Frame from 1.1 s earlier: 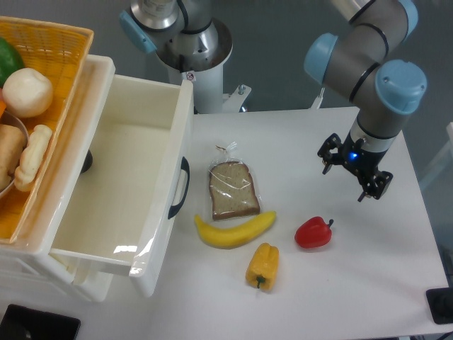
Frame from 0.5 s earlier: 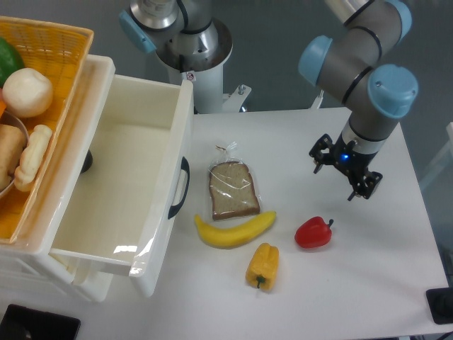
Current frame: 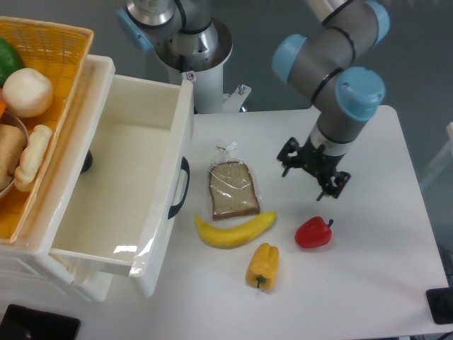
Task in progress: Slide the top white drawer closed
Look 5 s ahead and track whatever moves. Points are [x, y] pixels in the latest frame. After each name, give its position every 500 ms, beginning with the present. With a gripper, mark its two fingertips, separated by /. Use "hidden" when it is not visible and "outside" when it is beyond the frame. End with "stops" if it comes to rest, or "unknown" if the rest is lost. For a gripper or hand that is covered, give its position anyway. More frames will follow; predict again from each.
white drawer with black handle: [119, 178] [119, 178] [119, 178] [119, 178] [106, 176] [90, 173] [68, 170] [52, 168] [49, 167] stops
gripper: [319, 194]/[286, 172] [256, 204]/[247, 200] [215, 200]/[215, 200] [188, 195]/[188, 195] [181, 190]/[181, 190] [165, 188]/[165, 188] [140, 187]/[140, 187] [125, 185]/[125, 185] [121, 185]/[121, 185] [171, 199]/[133, 175] [272, 209]/[232, 191]

